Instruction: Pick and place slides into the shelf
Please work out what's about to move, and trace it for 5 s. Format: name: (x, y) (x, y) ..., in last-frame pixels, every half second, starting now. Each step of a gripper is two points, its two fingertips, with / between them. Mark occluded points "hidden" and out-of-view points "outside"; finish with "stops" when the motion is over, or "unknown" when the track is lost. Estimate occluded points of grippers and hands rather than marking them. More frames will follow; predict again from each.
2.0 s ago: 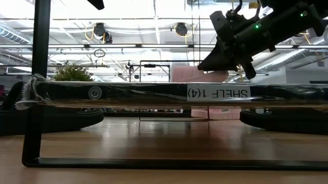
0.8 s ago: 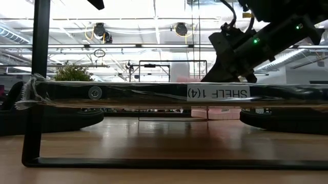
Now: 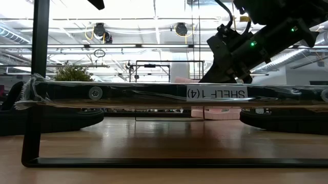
robot's right gripper: (202, 84)/(202, 84) (201, 85)/(201, 85) (201, 85)/(202, 86) (200, 85)/(203, 86) (198, 83)/(204, 85) (198, 86)/(205, 88) (198, 86)/(205, 88) (198, 87)/(204, 89) (201, 82)/(207, 84) (218, 64)/(224, 66) (230, 74)/(236, 72)

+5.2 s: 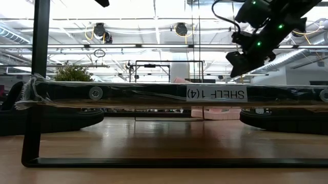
pink slide sandal: (220, 109) (220, 109) (220, 109) (220, 109) (219, 109) (218, 109) (218, 109) (218, 109) (216, 109) (214, 109) (210, 109)
robot's left gripper: (106, 7)/(108, 7) (109, 6)/(111, 5) (118, 0)/outside outside outside outside outside outside outside outside outside
robot's right gripper: (232, 75)/(239, 74) (232, 80)/(238, 82) (235, 90)/(242, 93) (235, 100)/(241, 102) (235, 106)/(241, 108) (235, 104)/(240, 107) (231, 100)/(236, 104) (229, 99)/(234, 103) (230, 101)/(235, 105) (227, 104)/(231, 109) (225, 103)/(228, 106)

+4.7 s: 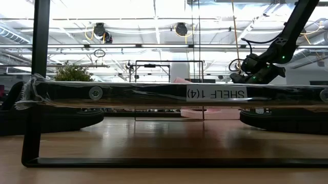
pink slide sandal: (213, 109) (210, 109) (209, 109) (208, 109) (205, 109) (198, 109) (195, 109) (192, 109) (187, 109) (183, 109) (182, 107)
robot's right gripper: (226, 103)/(230, 108) (226, 103)/(227, 105) (226, 103)/(226, 103) (224, 101)/(226, 104) (219, 100)/(222, 104) (217, 105)/(218, 105) (215, 104)/(215, 104) (212, 103)/(216, 108) (202, 102)/(205, 108) (200, 105)/(201, 106) (199, 100)/(199, 100)

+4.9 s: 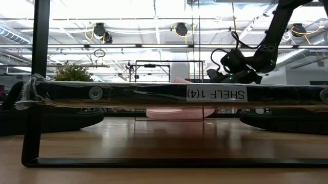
pink slide sandal: (181, 108) (190, 96) (197, 63) (201, 13) (196, 12) (188, 23) (176, 44) (182, 70) (180, 71) (178, 77) (176, 84)
robot's left gripper: outside outside outside outside outside outside outside outside (136, 1)/outside stops
robot's right gripper: (198, 101)/(198, 101) (206, 82)/(206, 82) (212, 49)/(212, 49) (225, 0)/(225, 0) outside (216, 2)/(216, 2) (200, 21)/(200, 21) (205, 47)/(205, 47) (203, 52)/(203, 52) (193, 66)/(193, 66) (194, 65)/(194, 65)

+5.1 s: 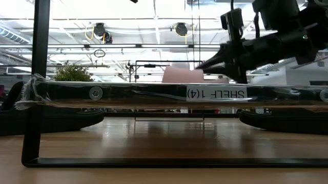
pink slide sandal: (175, 85) (182, 87) (187, 89) (186, 88) (184, 89) (182, 90) (182, 91) stops
robot's right gripper: (198, 70)/(198, 70) (202, 74)/(202, 74) (209, 75)/(209, 75) (206, 68)/(206, 68) (206, 73)/(206, 73) (202, 75)/(202, 75) (202, 79)/(202, 79) (201, 78)/(201, 78) (203, 78)/(203, 78) (203, 79)/(203, 79) (203, 78)/(204, 82)

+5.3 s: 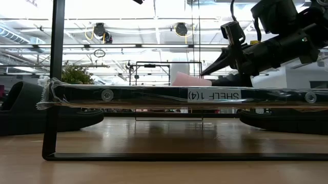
robot's left gripper: (141, 3)/(144, 0) (142, 2)/outside outside outside outside outside outside (91, 2)/outside (89, 3)/outside outside outside
robot's right gripper: (202, 75)/(205, 84) (202, 70)/(206, 82) (204, 73)/(209, 84) (221, 62)/(225, 73) (287, 43)/(289, 58) (326, 35)/(326, 51) (312, 30)/(311, 46) (285, 21)/(283, 36) (260, 26)/(260, 38) outside outside

